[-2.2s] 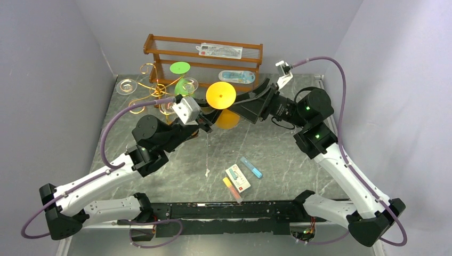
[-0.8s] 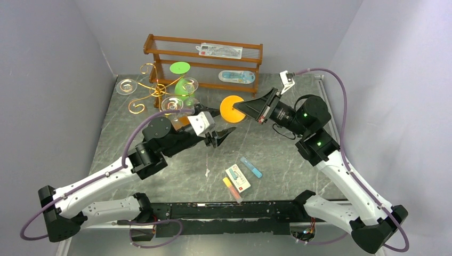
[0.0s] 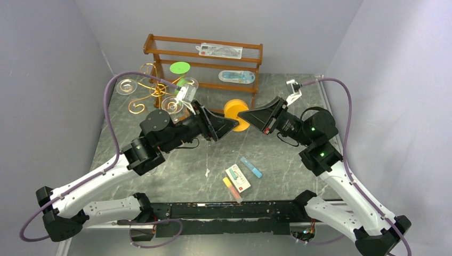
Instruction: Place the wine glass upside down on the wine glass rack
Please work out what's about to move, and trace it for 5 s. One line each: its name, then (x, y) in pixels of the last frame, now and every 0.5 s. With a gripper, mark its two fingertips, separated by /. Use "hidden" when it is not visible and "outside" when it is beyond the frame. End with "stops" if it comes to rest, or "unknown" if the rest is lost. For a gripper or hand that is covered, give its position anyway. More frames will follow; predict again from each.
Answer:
orange wine glass: (237, 115) (234, 113) (223, 83) (183, 48) (134, 55) (130, 65) (135, 74) (136, 76) (138, 77) (139, 78) (143, 78)
robot's left gripper: (232, 118)/(239, 123) (235, 118)/(235, 118) (221, 88)/(221, 88) (187, 52)/(187, 52) (131, 52)/(131, 52) (127, 59)/(127, 59) (131, 66)/(131, 66) (133, 67)/(133, 66) (136, 66)/(136, 66) stops
robot's right gripper: (239, 112)/(239, 112) (239, 113)/(239, 112) (257, 116)/(262, 106) (266, 115)/(274, 105) (263, 115)/(271, 106) stops

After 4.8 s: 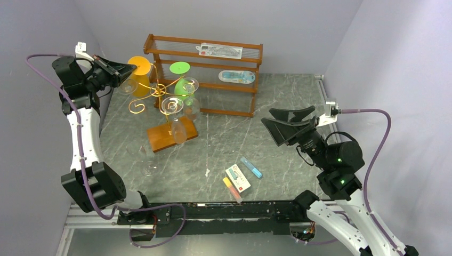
orange wine glass: (140, 78) (145, 78) (150, 76) (149, 72) (147, 71) (142, 79) (149, 84) stops
robot's left gripper: (138, 67)/(138, 67) (144, 69)/(144, 69) (150, 66)/(150, 66) (149, 62)/(149, 62) (146, 61)/(146, 61) (140, 66)/(141, 65) (133, 67)/(138, 62) (116, 63)/(133, 58) (127, 68)/(149, 71) (60, 84)/(88, 72) (51, 86)/(79, 72)
robot's right gripper: (263, 116)/(270, 108) (263, 116)/(271, 107) (264, 115)/(271, 107) (263, 115)/(271, 107) (261, 114)/(270, 107) (261, 114)/(270, 107) (261, 114)/(269, 107) (238, 108)/(248, 104) (182, 140)/(194, 126) (130, 166)/(141, 146) (123, 162)/(134, 146)

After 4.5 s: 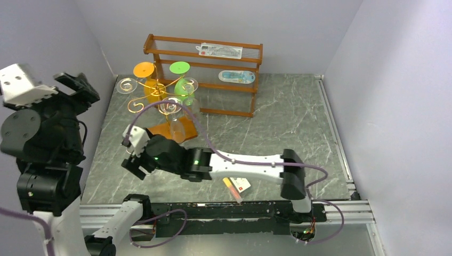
clear champagne flute: (141, 157) hidden hidden hidden (162, 152) (166, 146) (168, 144) (170, 144) (171, 145) (172, 147) (169, 149)
robot's left gripper: (56, 85)/(84, 72) (52, 86)/(80, 72) (57, 86)/(85, 73) (64, 86)/(93, 74) (99, 113)/(122, 102) (119, 143)/(134, 128) (150, 151)/(155, 139) (153, 144)/(153, 135) (154, 142)/(154, 136) (157, 137)/(157, 134) (156, 136)/(156, 135)
robot's right gripper: (128, 166)/(139, 147) (125, 162)/(135, 146) (130, 159)/(133, 154) (142, 156)/(142, 156) (168, 150)/(168, 150) (170, 150)/(170, 150) (173, 146)/(173, 146) (179, 149)/(179, 149) (182, 153)/(182, 153) (188, 160)/(188, 160) (188, 173)/(193, 162)

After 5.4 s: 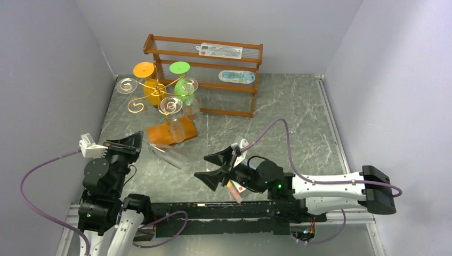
clear champagne flute: (159, 150) (147, 153) (160, 151) (163, 155) (164, 155) (165, 153) (166, 151) (167, 151) (168, 151) (167, 147) (167, 143)
robot's left gripper: (140, 132)/(141, 131) (135, 134)/(136, 134) (163, 136)/(164, 138) (167, 141)/(168, 143) (169, 142)/(170, 144) (168, 141)/(169, 142) (165, 136)/(169, 143) (173, 140)/(175, 145) (176, 143)/(176, 144) (176, 136)/(176, 137) (175, 132)/(176, 133)
robot's right gripper: (195, 172)/(204, 157) (169, 166)/(179, 148) (160, 169)/(166, 154) (161, 161)/(166, 151) (158, 160)/(164, 147) (157, 155)/(158, 152) (159, 154)/(160, 152) (160, 155)/(161, 153) (165, 162)/(170, 150) (178, 147)/(186, 136) (178, 126)/(185, 127)

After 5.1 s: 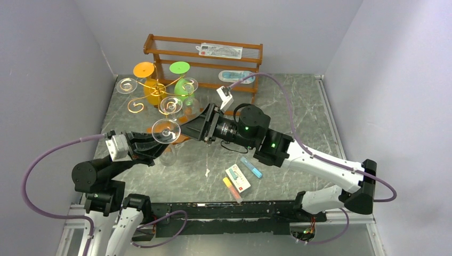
clear champagne flute: (167, 143) (166, 141) (168, 140) (172, 137) (173, 135) (163, 136) (149, 136) (154, 128) (152, 125) (149, 124) (147, 127)
robot's left gripper: (175, 132)/(176, 133) (173, 129)/(174, 130) (176, 131)/(177, 132) (175, 131)/(178, 135) (178, 131)/(181, 136) (171, 131)/(172, 133) (151, 126)/(154, 126) (157, 120)/(159, 120) (153, 115)/(155, 115) (146, 113)/(149, 113) (143, 117)/(145, 117)
robot's right gripper: (175, 129)/(181, 130) (183, 125)/(186, 128) (173, 131)/(173, 131) (177, 128)/(177, 128) (177, 130)/(177, 130) (181, 123)/(184, 130) (205, 112)/(211, 116) (212, 110)/(219, 113) (211, 112)/(217, 114) stops

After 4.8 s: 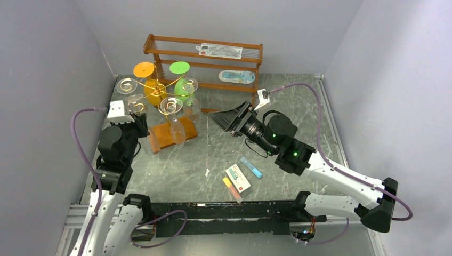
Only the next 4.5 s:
robot's left gripper: (142, 114)/(144, 114) (146, 117)/(148, 117) (142, 117)/(145, 117) (139, 114)/(141, 113) (140, 112)/(142, 111) (143, 113)/(146, 113) (142, 114)/(151, 114) (129, 122)/(151, 119) (113, 139)/(134, 129) (58, 138)/(89, 125)
robot's right gripper: (209, 113)/(215, 116) (209, 114)/(215, 116) (209, 115)/(215, 117) (209, 114)/(215, 116) (209, 114)/(215, 116) (209, 114)/(215, 116) (210, 114)/(216, 116) (213, 116)/(219, 118) (228, 120)/(241, 122) (275, 106)/(296, 111)

